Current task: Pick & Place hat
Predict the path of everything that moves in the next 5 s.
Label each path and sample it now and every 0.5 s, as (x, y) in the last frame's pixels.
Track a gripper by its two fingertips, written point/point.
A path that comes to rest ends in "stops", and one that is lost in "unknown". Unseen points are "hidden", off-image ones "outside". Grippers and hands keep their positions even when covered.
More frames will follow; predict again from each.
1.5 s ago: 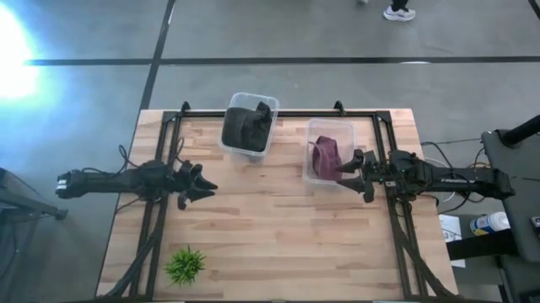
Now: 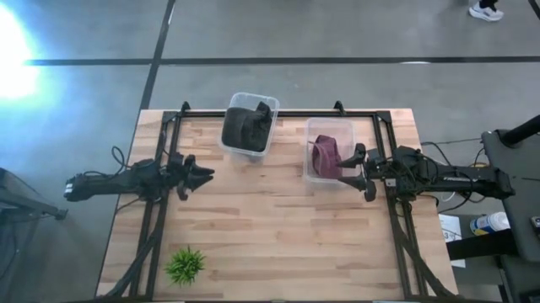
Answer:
robot's right gripper: (337, 178)/(335, 166) (337, 178)/(335, 166) (337, 178)/(335, 166) (337, 178)/(335, 166) (341, 177)/(339, 164) (363, 195)/(356, 180) (359, 196)/(354, 181) (353, 190)/(349, 174) (351, 195)/(346, 180) stops

